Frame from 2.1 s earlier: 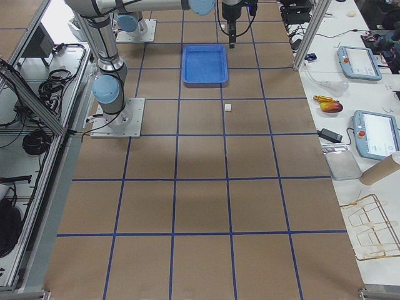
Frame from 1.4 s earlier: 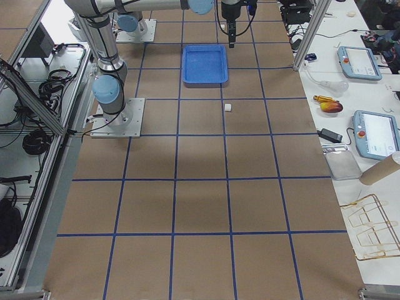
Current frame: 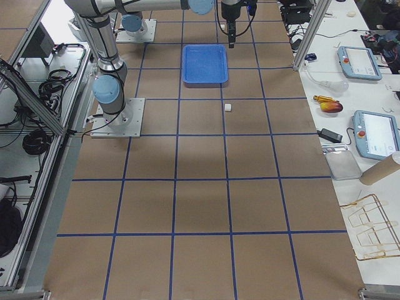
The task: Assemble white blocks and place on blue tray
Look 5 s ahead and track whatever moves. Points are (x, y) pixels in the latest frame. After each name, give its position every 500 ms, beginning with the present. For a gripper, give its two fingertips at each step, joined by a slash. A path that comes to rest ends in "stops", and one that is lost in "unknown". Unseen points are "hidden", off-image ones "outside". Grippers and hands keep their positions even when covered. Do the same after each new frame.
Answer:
white block: (223, 27) hidden hidden hidden (223, 27) (223, 27) (223, 27) (225, 28) (222, 38) (213, 52) (209, 58)
left gripper: outside outside outside outside (223, 29)/(223, 24) (223, 29)/(223, 25) (223, 29)/(223, 25) (225, 30)/(225, 27) (222, 40)/(222, 36) (213, 54)/(213, 50) (209, 60)/(209, 57)
right gripper: (231, 48)/(231, 43) (230, 55)/(224, 46) (229, 62)/(217, 50) (229, 74)/(214, 62) (231, 93)/(215, 82) (234, 105)/(217, 95) (236, 108)/(220, 102) (235, 111)/(220, 107) (234, 111)/(221, 108) stops

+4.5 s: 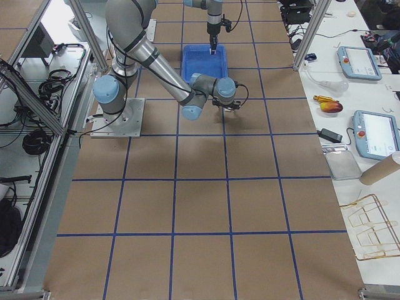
white block: (228, 107) (228, 107) (228, 103) (227, 90) (222, 79) (214, 69) (211, 67) (209, 68) stops
white block: (213, 52) (209, 58) (207, 62) hidden hidden hidden hidden hidden hidden hidden hidden
left gripper: (213, 54)/(213, 50) (209, 60)/(209, 56) (207, 64)/(207, 61) (207, 64)/(207, 61) (208, 61)/(208, 57) (211, 54)/(211, 51) (211, 54)/(211, 50) (210, 56)/(210, 52) (209, 59)/(209, 55) (208, 61)/(208, 57) (207, 62)/(207, 59)
right gripper: (233, 111)/(223, 108) (232, 110)/(224, 108) (230, 106)/(224, 104) (230, 92)/(223, 90) (225, 80)/(218, 79) (217, 70)/(211, 69) (214, 68)/(207, 66) (212, 69)/(205, 68) stops

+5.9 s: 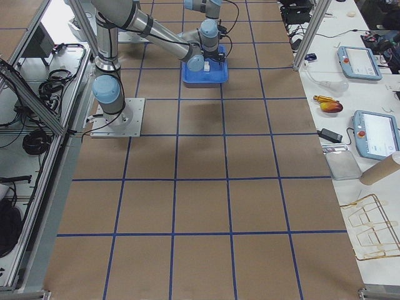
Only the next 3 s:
left gripper: (207, 64)/(207, 60) (207, 64)/(207, 60) (207, 63)/(207, 59) (208, 60)/(208, 56) (213, 52)/(213, 47) (217, 43)/(217, 38) (219, 34)/(219, 29)
right gripper: (219, 64)/(204, 61) (228, 55)/(214, 49) (234, 45)/(220, 36) (238, 36)/(225, 25) (235, 40)/(225, 28) (230, 43)/(224, 30) (223, 44)/(221, 32)

